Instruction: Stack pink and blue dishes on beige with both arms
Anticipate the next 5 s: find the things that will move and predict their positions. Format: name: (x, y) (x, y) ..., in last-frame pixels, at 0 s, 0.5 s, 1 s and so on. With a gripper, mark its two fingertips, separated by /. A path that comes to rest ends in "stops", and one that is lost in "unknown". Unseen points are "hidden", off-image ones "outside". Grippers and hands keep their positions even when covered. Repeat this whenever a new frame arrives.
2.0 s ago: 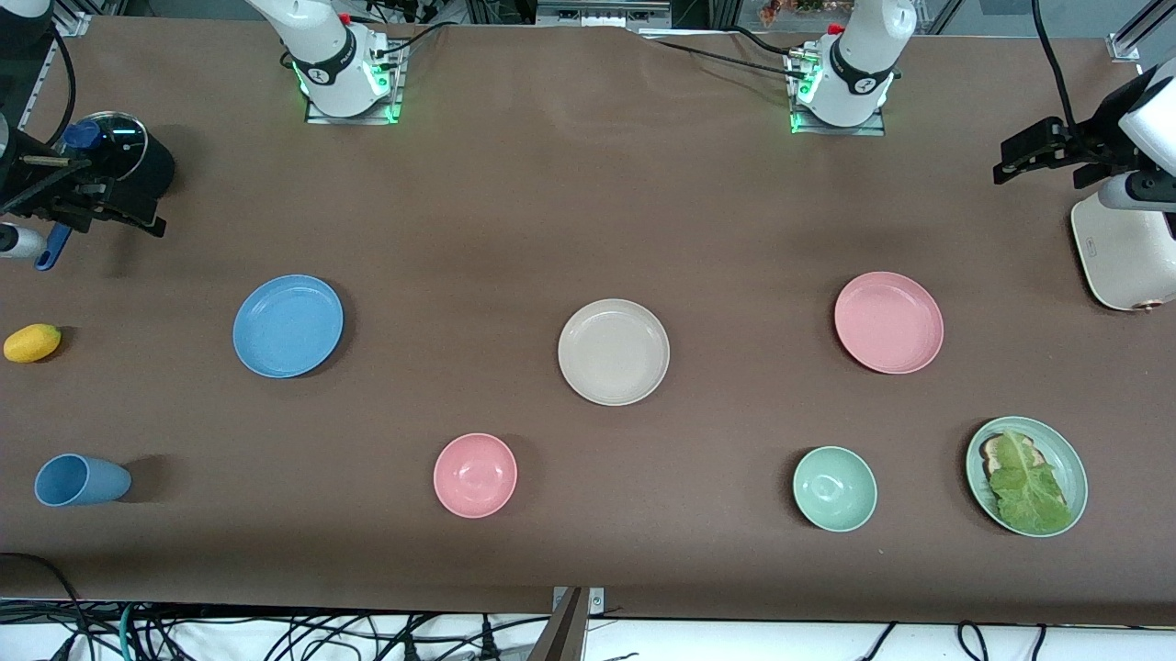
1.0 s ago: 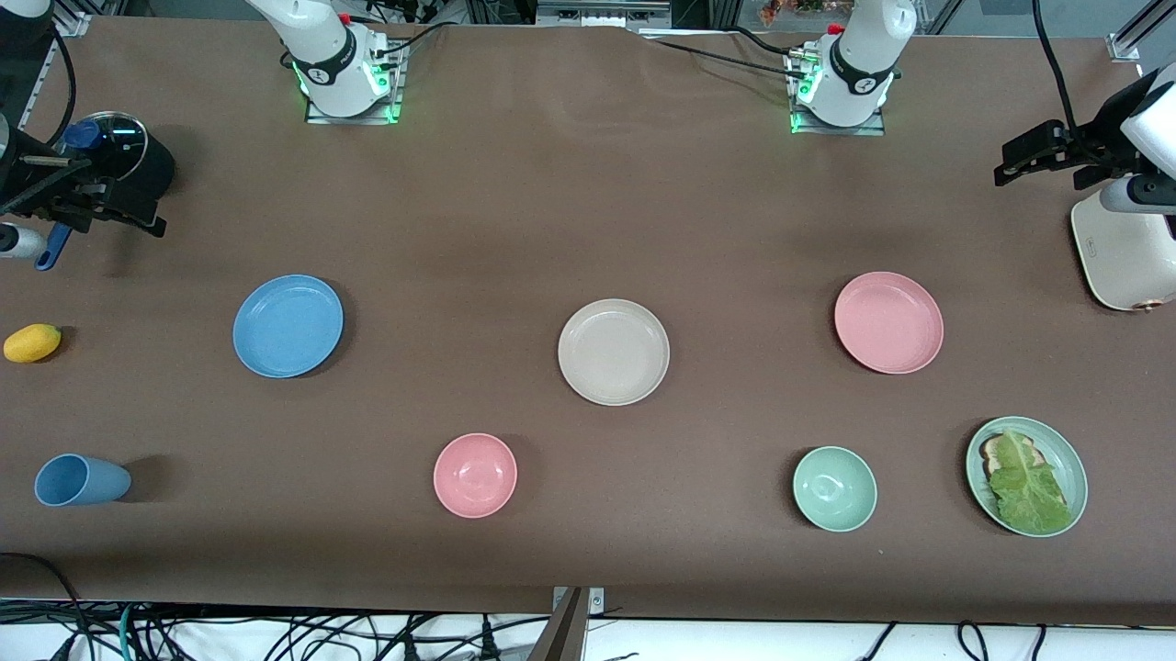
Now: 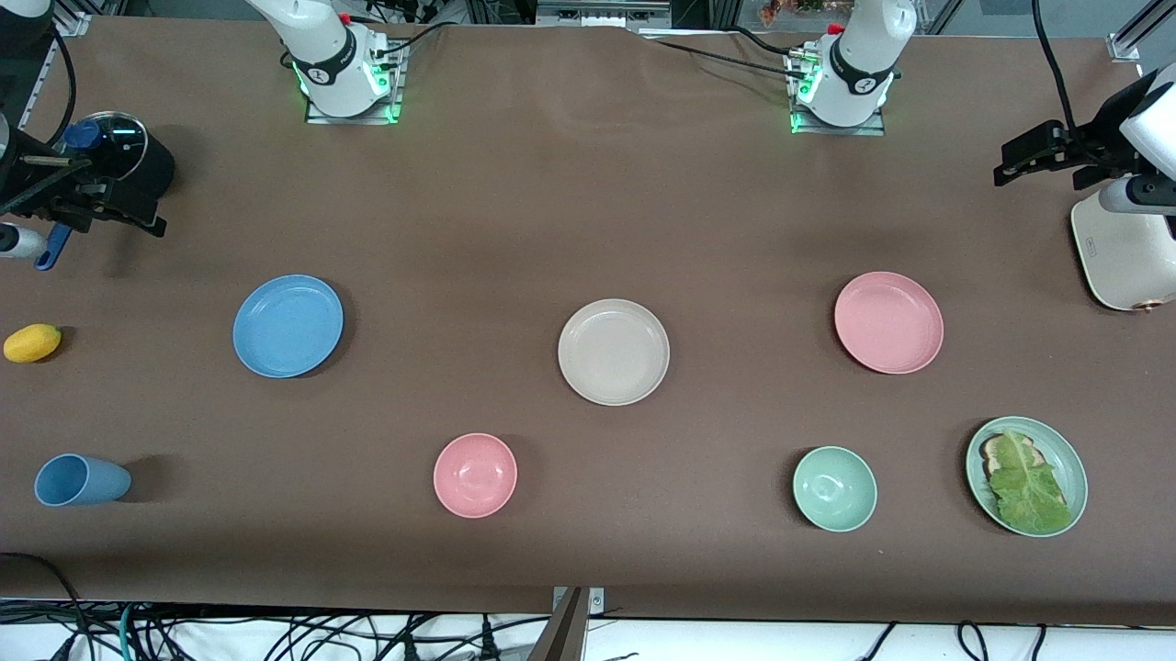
robot's left gripper: (998, 177)/(1071, 181) (990, 195)/(1062, 198) (940, 251)/(1002, 254) (933, 302)/(990, 301) (915, 334)/(968, 332) (906, 361)/(958, 360) (928, 369)/(975, 374) (932, 365)/(975, 372) (931, 361)/(973, 368) (937, 355)/(977, 363) (928, 345)/(963, 355)

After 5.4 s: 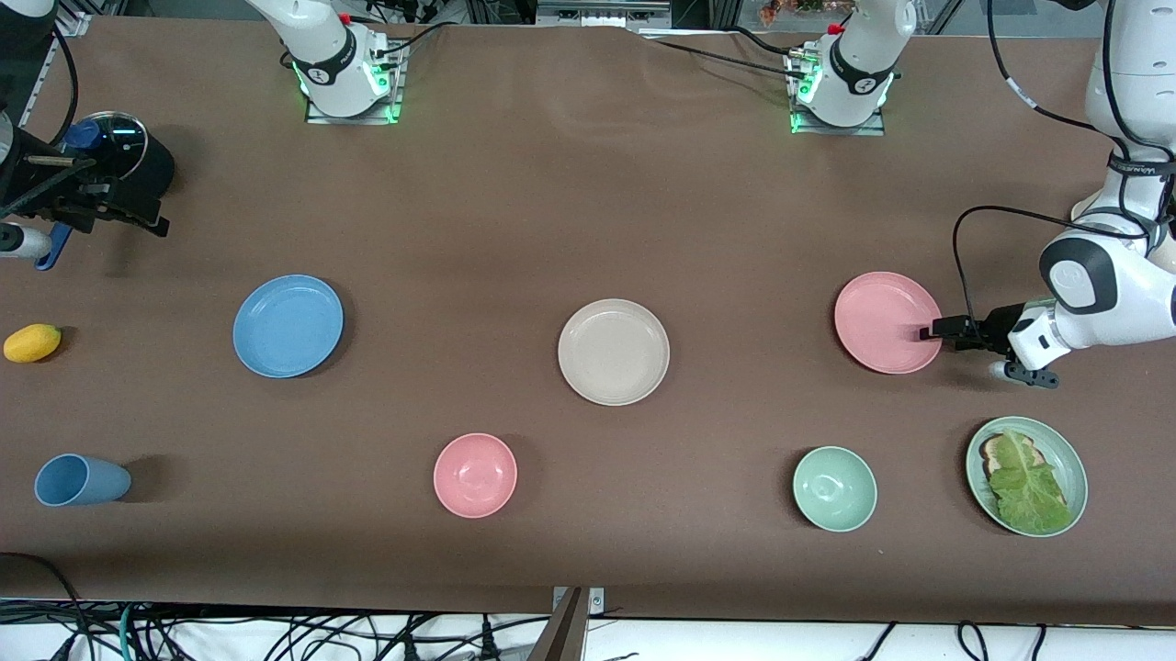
pink plate: (889, 321) (889, 321) (889, 321) (887, 322) (884, 322) (881, 323) (895, 318) (899, 314) (822, 318) (755, 322) (705, 324)
robot's left gripper: (924, 335)/(957, 345) (918, 324)/(951, 333) (915, 322)/(947, 330) (921, 325)/(929, 327) (925, 325)/(927, 326) (928, 328)/(930, 328) (944, 326)/(947, 327) (953, 322)/(955, 323) (887, 322)/(889, 323) (788, 316)/(791, 316) (728, 313)/(732, 312)

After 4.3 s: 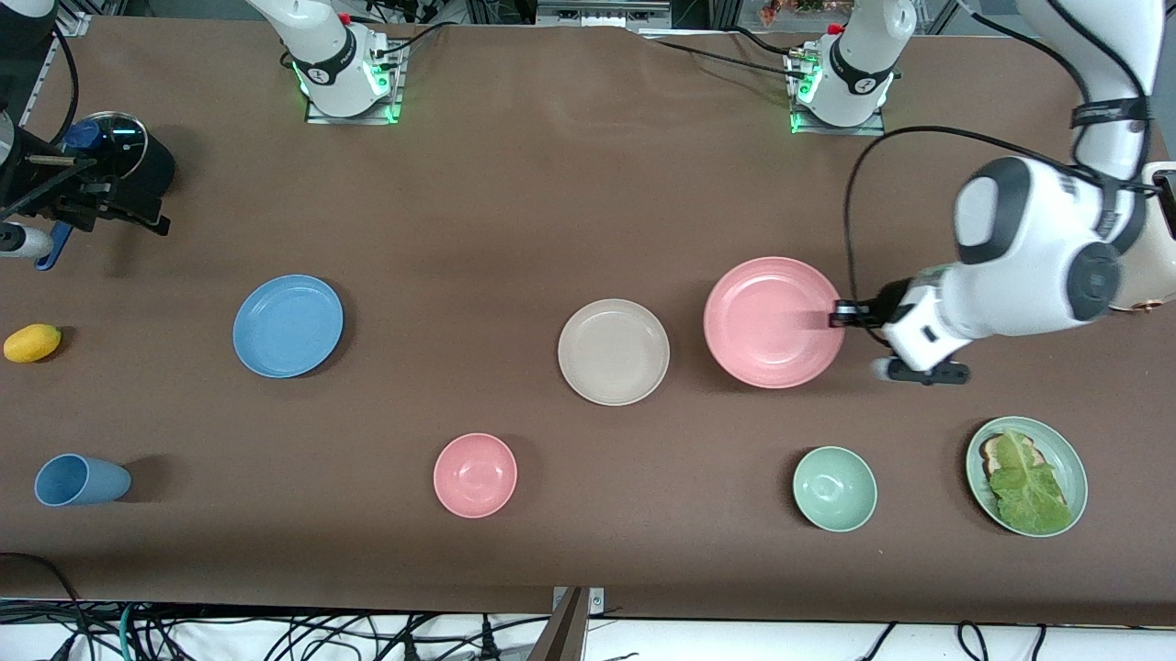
pink plate: (774, 321) (724, 323) (674, 325) (625, 327) (620, 330) (618, 334) (616, 339) (612, 349) stops
robot's left gripper: (829, 319)/(832, 320) (744, 312)/(747, 312) (695, 311)/(698, 310) (671, 310)/(674, 310) (663, 317)/(666, 316) (664, 318)/(667, 317) (664, 321)/(667, 320) (657, 329)/(667, 327) (651, 336)/(678, 330) (674, 337)/(710, 332) (738, 361)/(778, 361)
robot's right gripper: (95, 226)/(164, 229) (95, 225)/(164, 229) (95, 225)/(164, 229) (95, 225)/(164, 229) (95, 225)/(164, 229) (95, 225)/(164, 229) (105, 229)/(172, 233) (96, 246)/(158, 255) (98, 270)/(155, 278) (154, 303)/(203, 309) (204, 314)/(239, 317)

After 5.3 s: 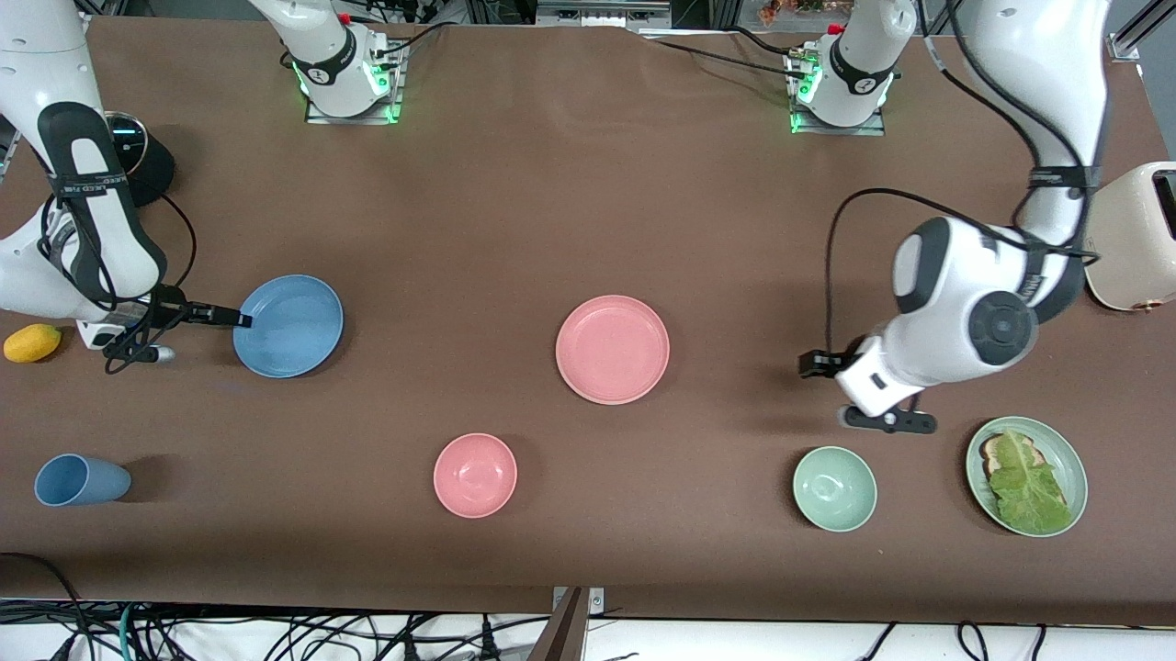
blue plate: (288, 325) (284, 329) (295, 335) (342, 340) (445, 346) (552, 350) (586, 342) (593, 343) (604, 343) stops
robot's left gripper: (801, 370)/(845, 375) (888, 373)/(937, 383) (938, 369)/(991, 382) (944, 353)/(1000, 365) (963, 310)/(1025, 314) (980, 283)/(1047, 289) (1004, 226)/(1075, 234) (986, 185)/(1054, 194) (1001, 172)/(1071, 181) (1017, 152)/(1089, 161) (1013, 152)/(1084, 161)
robot's right gripper: (217, 318)/(247, 321) (237, 321)/(241, 321) (238, 329)/(239, 329) (283, 338)/(285, 338) (391, 330)/(394, 331) (496, 336)/(498, 337) (532, 328)/(534, 329) (540, 329)/(542, 329) (550, 329)/(552, 330) (554, 329)/(559, 330) (517, 333)/(558, 343)

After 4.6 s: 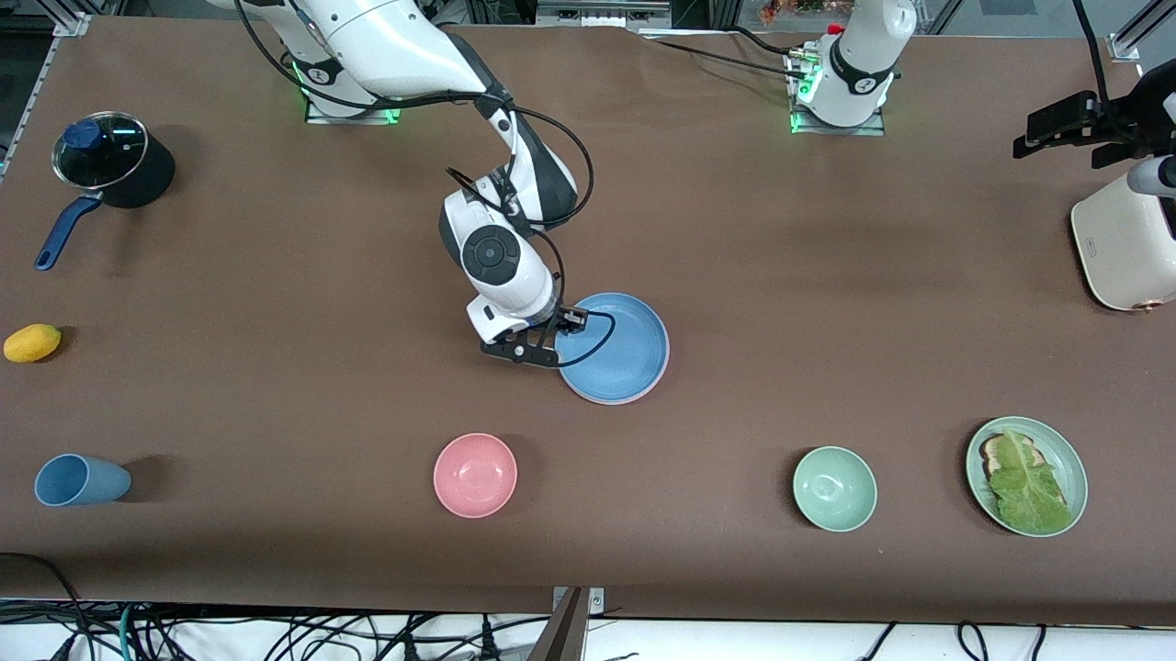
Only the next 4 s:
robot's left gripper: (1017, 150)/(1090, 159) (1013, 152)/(1084, 161) (1011, 153)/(1083, 162) (1010, 153)/(1082, 162) (1010, 153)/(1082, 163) (1010, 153)/(1082, 163) (1009, 153)/(1081, 163) (998, 152)/(1070, 164) (991, 152)/(1063, 164)
robot's right gripper: (550, 329)/(563, 331) (498, 333)/(545, 346) (354, 305)/(412, 317) (188, 261)/(251, 272) (114, 221)/(185, 228) (106, 225)/(176, 231) (101, 219)/(167, 225) (109, 220)/(177, 224) (111, 218)/(178, 226)

